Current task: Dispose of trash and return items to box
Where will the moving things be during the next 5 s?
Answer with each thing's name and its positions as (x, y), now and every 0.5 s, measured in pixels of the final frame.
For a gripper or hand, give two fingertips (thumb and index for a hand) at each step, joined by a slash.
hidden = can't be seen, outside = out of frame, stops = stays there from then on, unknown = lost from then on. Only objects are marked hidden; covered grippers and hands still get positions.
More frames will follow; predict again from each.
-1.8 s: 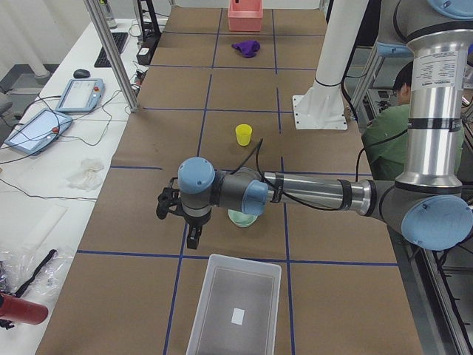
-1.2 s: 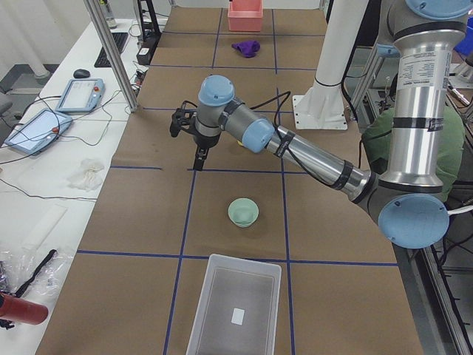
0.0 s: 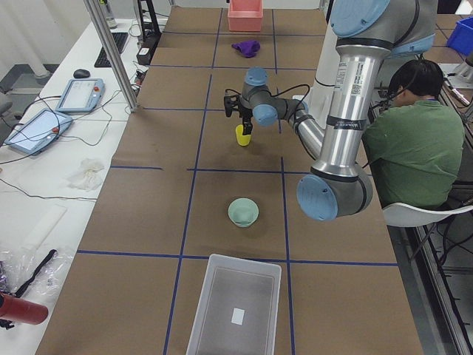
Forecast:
yellow cup: (243, 135) (243, 135) (243, 134) (236, 127) (230, 120) (217, 130) (202, 142) (188, 157) (177, 187) (184, 236) (202, 269)
purple cloth: (247, 48) (247, 48) (247, 48) (247, 48) (247, 48) (247, 48) (247, 48) (247, 48) (247, 47) (247, 38) (243, 23)
robot's left gripper: (245, 135)/(242, 119) (247, 142)/(244, 127) (249, 147)/(247, 136) (247, 137)/(247, 137) (230, 125)/(230, 125) (207, 131)/(207, 131) (191, 152)/(192, 151) (180, 166)/(181, 166) (171, 198)/(172, 197) (169, 244)/(170, 243) (200, 287)/(200, 286)
robot's right gripper: (230, 4)/(231, 1) (229, 5)/(231, 1) (229, 5)/(230, 1) (228, 6)/(230, 2) (229, 12)/(230, 7) (236, 28)/(237, 23) (245, 41)/(246, 35) (251, 49)/(252, 42) (253, 47)/(253, 45) (253, 35)/(253, 35) (242, 12)/(243, 11)

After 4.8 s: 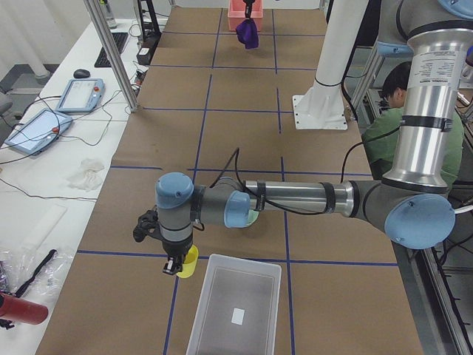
yellow cup: (187, 262) (218, 278) (233, 281) (237, 278) stops
purple cloth: (248, 33) (238, 12) (235, 2) (236, 1) hidden hidden hidden (242, 6) (242, 14) stops
hand on the left: outside outside outside outside (369, 106)/(365, 103) (373, 105)/(369, 101) (379, 103)/(376, 99) (382, 101)/(380, 97) (377, 99)/(373, 95) (379, 99)/(375, 96) (380, 100)/(377, 96)
robot's left gripper: (179, 268)/(179, 267) (221, 293)/(221, 292) (236, 284)/(236, 283) (238, 285)/(238, 281) (223, 280)/(230, 256) (202, 253)/(211, 227) (195, 226)/(202, 202) (206, 211)/(211, 189) (222, 216)/(225, 195) (233, 232)/(236, 211) (239, 233)/(240, 218)
robot's right gripper: (250, 25)/(250, 25) outside outside outside outside outside outside outside outside outside outside

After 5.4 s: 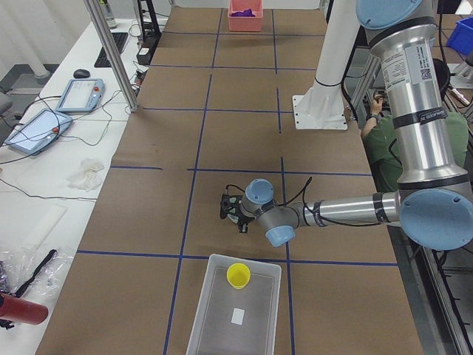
pale green bowl: (243, 212) hidden hidden hidden hidden hidden (228, 342) stops
hand on the right: outside outside (384, 95)/(388, 87) (383, 97)/(386, 88) (382, 96)/(385, 88) (382, 94)/(384, 87) (381, 93)/(382, 87) (380, 99)/(382, 94) (379, 102)/(382, 97) (381, 102)/(383, 97) (386, 100)/(388, 94)
robot's left gripper: (241, 224)/(241, 223) (248, 215)/(248, 214) (231, 229)/(231, 229) (210, 280)/(210, 279) (225, 342)/(225, 341) outside/(227, 341) (190, 322)/(196, 288) (181, 253)/(189, 226) (185, 253)/(192, 227) (196, 262)/(204, 236) (200, 258)/(207, 231)
robot's right gripper: outside outside (238, 6)/outside (236, 8)/(236, 3) stops

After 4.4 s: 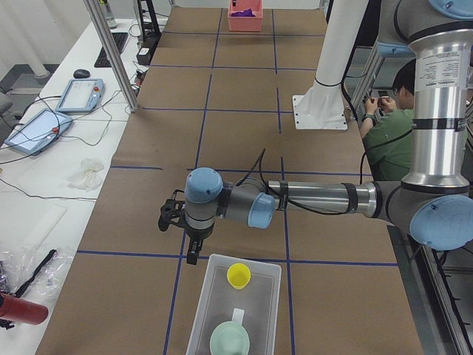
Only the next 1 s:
hand on the right: (380, 103)/(382, 98) (384, 100)/(387, 95) (389, 98)/(391, 92)

